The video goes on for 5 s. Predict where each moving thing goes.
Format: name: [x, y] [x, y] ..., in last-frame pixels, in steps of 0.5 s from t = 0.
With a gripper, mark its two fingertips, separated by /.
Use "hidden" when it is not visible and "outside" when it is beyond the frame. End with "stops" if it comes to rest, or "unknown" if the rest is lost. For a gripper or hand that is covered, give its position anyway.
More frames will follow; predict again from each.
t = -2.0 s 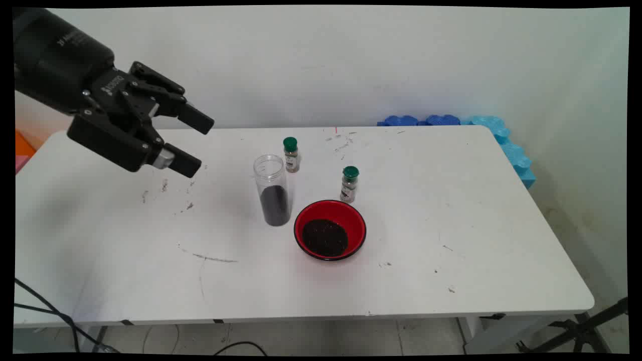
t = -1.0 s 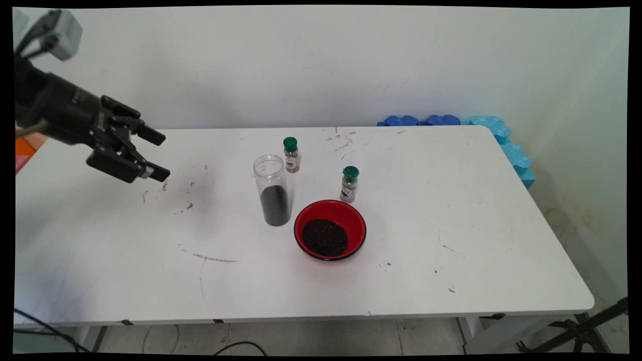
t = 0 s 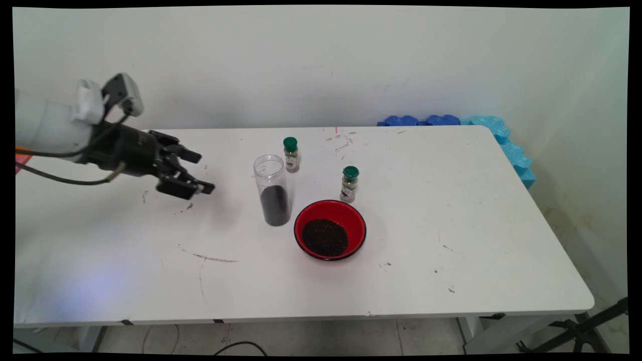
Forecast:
clear jar of black seeds: [273, 191] [273, 191] [273, 191] [274, 190] [276, 189] [273, 189] [251, 187] [231, 200] [249, 213] [276, 226] [302, 237]
black two-finger gripper: [213, 189]/[200, 158] [238, 189]/[223, 159] [261, 190]/[246, 162] [271, 190]/[257, 164] [279, 189]/[267, 166] [280, 189]/[268, 167] [256, 187]/[246, 164] [236, 200]/[228, 174] [254, 211]/[247, 185] [283, 221]/[274, 196] [310, 228]/[298, 208]

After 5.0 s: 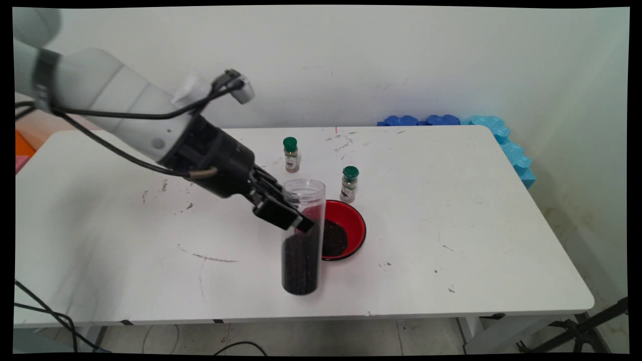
clear jar of black seeds: [302, 237] [311, 244] [320, 251] [335, 255] [344, 257] [349, 251] [354, 244] [359, 234] [364, 224] [366, 217] [368, 209]
black two-finger gripper: [310, 228]/[298, 208] [319, 227]/[301, 214] [329, 226]/[304, 221] [340, 223]/[309, 228] [347, 222]/[314, 232] [350, 215]/[317, 232] [352, 208]/[319, 230] [352, 201]/[322, 227] [353, 194]/[325, 223] [353, 191]/[327, 222] [352, 183]/[330, 218]

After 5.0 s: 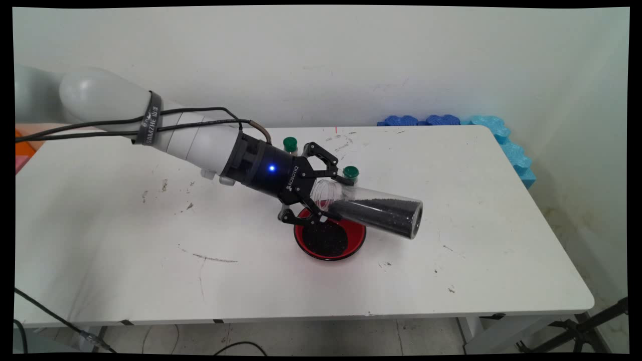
clear jar of black seeds: [368, 209] [369, 203] [371, 198] [373, 194] [376, 190] [379, 185] [381, 182] [380, 183] [378, 188] [374, 194] [370, 200]
black two-finger gripper: [352, 183]/[330, 218] [351, 180]/[333, 215] [351, 176]/[336, 213] [353, 175]/[339, 211] [356, 172]/[341, 209] [360, 169]/[342, 206] [362, 166]/[342, 205] [361, 166]/[341, 205] [360, 168]/[338, 205] [359, 171]/[334, 206] [358, 173]/[330, 206]

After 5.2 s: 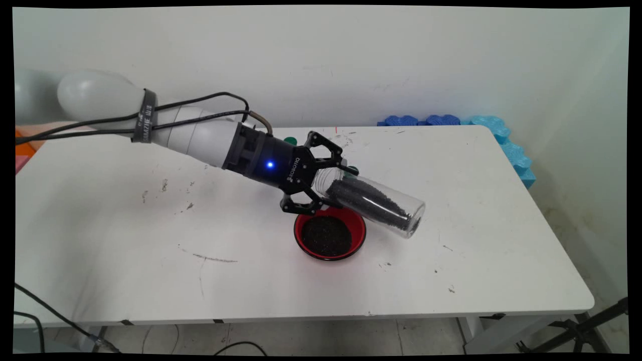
clear jar of black seeds: [369, 202] [358, 202] [348, 191] [338, 172] [323, 149] [306, 131] [293, 125] [282, 125] [276, 127] [270, 131] [267, 142]
black two-finger gripper: [357, 173]/[328, 206] [352, 172]/[322, 199] [344, 158]/[317, 182] [338, 140]/[311, 153] [327, 125]/[304, 126] [312, 114]/[297, 107] [298, 115]/[287, 99] [285, 121]/[279, 99] [279, 125]/[274, 101] [274, 129]/[268, 104] [271, 141]/[264, 116]

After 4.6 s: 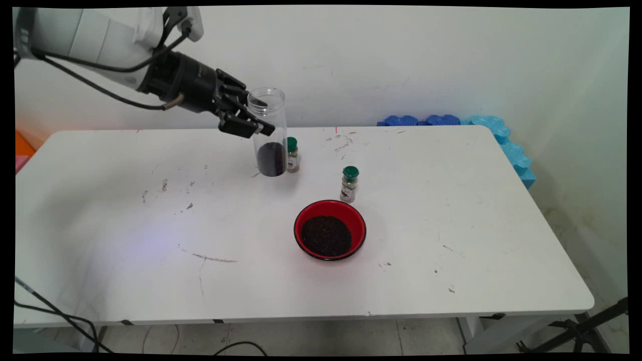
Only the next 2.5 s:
clear jar of black seeds: [269, 132] [267, 144] [273, 158] [279, 171] [283, 179] [285, 182]
black two-finger gripper: [273, 130]/[267, 105] [271, 143]/[264, 119] [277, 156]/[268, 134] [284, 169]/[274, 148] [288, 178]/[278, 157] [290, 182]/[280, 161]

